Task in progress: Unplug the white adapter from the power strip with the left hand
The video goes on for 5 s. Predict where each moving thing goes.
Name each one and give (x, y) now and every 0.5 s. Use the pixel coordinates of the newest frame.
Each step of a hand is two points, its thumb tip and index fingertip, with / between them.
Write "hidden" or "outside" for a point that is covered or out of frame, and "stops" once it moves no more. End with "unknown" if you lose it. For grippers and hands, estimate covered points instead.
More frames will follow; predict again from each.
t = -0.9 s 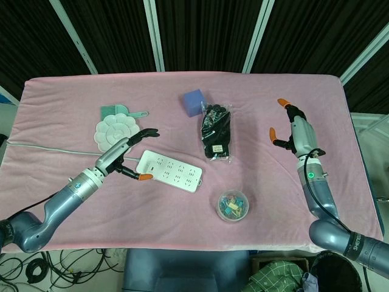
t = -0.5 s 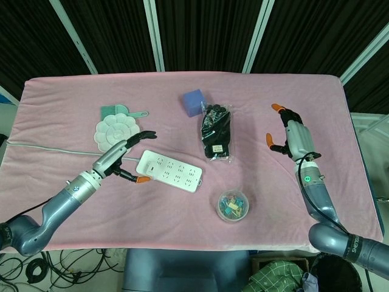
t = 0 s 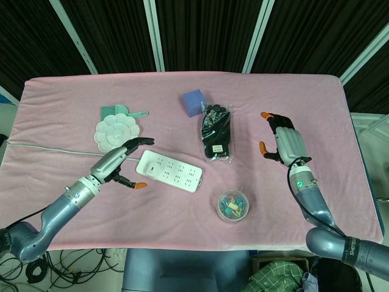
left robot hand: (146, 185)/(154, 143) (142, 186)/(151, 144) (128, 189)/(141, 151) (122, 188)/(137, 153) (126, 187)/(142, 154) (134, 186)/(149, 154) (141, 184)/(156, 155) (150, 184)/(165, 160) (152, 182)/(165, 162) (154, 180)/(164, 164) (154, 180)/(162, 168)
right robot hand: (261, 142)/(261, 113) (244, 152)/(238, 127) (223, 172)/(212, 151) (206, 184)/(192, 163) (195, 190)/(181, 169) (194, 193)/(180, 173) (195, 194)/(181, 175) (196, 195)/(182, 176) (197, 195)/(183, 175) stops

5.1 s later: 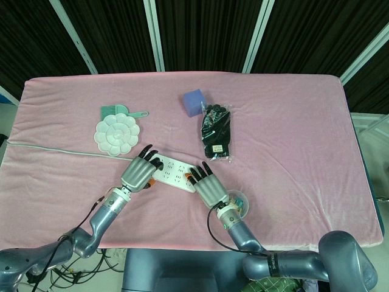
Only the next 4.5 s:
white adapter: (153, 169) (153, 169) (153, 169) (151, 167) (151, 163) (116, 172) (93, 191) (75, 210) (74, 213) (74, 213)
left robot hand: (154, 180)/(162, 169) (154, 179)/(161, 169) (154, 179)/(160, 169) (153, 176)/(160, 166) (159, 170)/(163, 158) (120, 180)/(123, 168) (97, 200)/(107, 169) (89, 198)/(90, 161) (50, 212)/(40, 172) (39, 228)/(26, 187)
right robot hand: (199, 193)/(185, 174) (199, 193)/(185, 174) (199, 193)/(185, 174) (199, 194)/(184, 175) (198, 195)/(184, 176) (199, 187)/(188, 172) (223, 162)/(216, 140) (280, 150)/(280, 119) (327, 182)/(333, 150) (328, 218)/(329, 186)

